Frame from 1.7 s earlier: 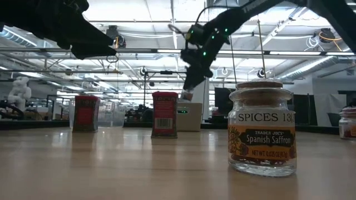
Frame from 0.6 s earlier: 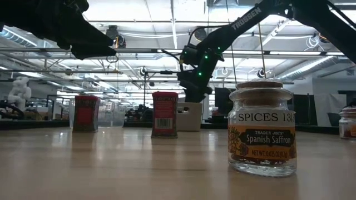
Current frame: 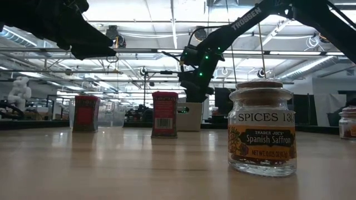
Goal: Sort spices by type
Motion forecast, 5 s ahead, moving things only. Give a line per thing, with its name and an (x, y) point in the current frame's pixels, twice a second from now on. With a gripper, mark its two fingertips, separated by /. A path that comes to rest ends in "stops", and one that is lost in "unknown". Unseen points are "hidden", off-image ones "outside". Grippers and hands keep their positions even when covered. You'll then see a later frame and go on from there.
robot's left gripper: (116, 53)/(112, 44) (116, 53)/(112, 43) (116, 53)/(112, 43) (116, 53)/(112, 43) (113, 59)/(108, 48) (110, 59)/(104, 48) stops
robot's right gripper: (186, 111)/(191, 110) (181, 95)/(185, 96) (175, 58)/(178, 62) (208, 33)/(204, 43) (261, 45)/(260, 50) (320, 89)/(316, 91) (346, 98)/(339, 100) (337, 99)/(338, 100) (350, 101)/(353, 101) outside outside

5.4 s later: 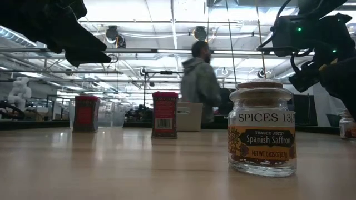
small glass saffron jar: (350, 123) (285, 81) (212, 63) (190, 92) hidden hidden hidden hidden hidden hidden hidden
robot's left gripper: (110, 60)/(104, 48) (110, 60)/(104, 48) (110, 60)/(104, 48) (110, 61)/(104, 49) (109, 63)/(103, 53) (109, 63)/(103, 53) (109, 63)/(103, 52) (109, 63)/(103, 52) (104, 43)/(90, 23) (70, 7)/outside outside
robot's right gripper: outside (293, 80)/(296, 85) (208, 48)/(212, 53) (187, 91)/(191, 92) (190, 111)/(193, 111) (193, 113)/(195, 113) (193, 113)/(195, 113) (191, 99)/(194, 99) (182, 53)/(183, 56) (162, 35)/(158, 43) (109, 27)/(111, 33)

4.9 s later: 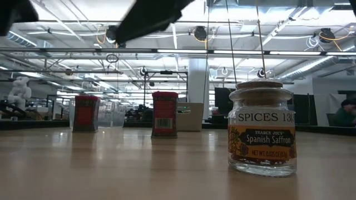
small glass saffron jar: hidden hidden hidden hidden hidden hidden hidden (34, 36) (65, 41) (103, 44) (132, 42)
robot's left gripper: outside outside outside outside outside outside outside (12, 39)/outside (77, 47)/(65, 36) (92, 52)/(81, 42) (112, 50)/(107, 43)
robot's right gripper: (118, 36)/(119, 40) (76, 4)/(82, 16) (70, 16)/(78, 26) (74, 23)/(82, 32) (75, 24)/(83, 33) (75, 25)/(83, 33) (106, 52)/(108, 56) (120, 53)/(121, 57) (117, 27)/(118, 38) (129, 35)/(131, 43) (180, 57)/(181, 61)

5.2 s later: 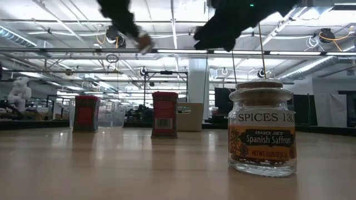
robot's left gripper: (139, 43)/(137, 38) (165, 88)/(167, 87) (165, 110)/(168, 110) (170, 116)/(172, 116) (169, 115)/(172, 115) (170, 112)/(173, 111) (167, 90)/(168, 89) (146, 44)/(145, 37) (135, 12)/outside (129, 14)/outside (125, 12)/outside
robot's right gripper: (192, 39)/(193, 46) (203, 34)/(205, 41) (205, 72)/(210, 73) (199, 71)/(204, 72) (199, 71)/(204, 72) (199, 71)/(204, 72) (197, 69)/(201, 71) (195, 64)/(197, 68) (187, 22)/(184, 35) outside/(185, 7) outside/(236, 22)

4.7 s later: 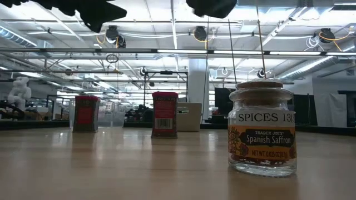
small glass saffron jar: (262, 129) (262, 129) (262, 129) (262, 129) (263, 129) (256, 118) (221, 66) (184, 59) (174, 82) (180, 106) hidden
robot's left gripper: (125, 12)/outside (125, 12)/outside (124, 13)/outside (124, 14)/outside (124, 14)/outside (124, 14)/outside (123, 17)/(111, 1) (123, 18)/(111, 3) (126, 22)/(116, 10) (125, 28)/(115, 17) (125, 28)/(115, 17)
robot's right gripper: outside/(198, 9) (293, 36)/(247, 61) (272, 90)/(234, 96) (271, 96)/(230, 102) (273, 122)/(231, 122) (267, 122)/(236, 122) (231, 66)/(216, 73) (183, 54)/(183, 55) (173, 77)/(175, 77) (174, 106)/(176, 106) (174, 113)/(176, 113)

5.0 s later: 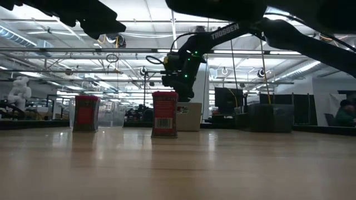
robot's left gripper: (125, 28)/(115, 17) (125, 29)/(115, 17) (125, 28)/(115, 17) (124, 31)/(114, 20) (122, 38)/(113, 26) (115, 41)/(108, 29) (117, 33)/(113, 23) (82, 86)/(93, 82) (94, 89)/(107, 83) (105, 88)/(119, 82) (101, 89)/(123, 81)
robot's right gripper: (174, 113)/(176, 113) (174, 114)/(177, 115) (174, 112)/(176, 112) (173, 81)/(176, 83) (189, 47)/(186, 57) (211, 8)/(198, 26) (212, 35)/(205, 44) (218, 34)/(210, 43) (218, 35)/(210, 43) (226, 42)/(216, 50) (225, 40)/(215, 48)

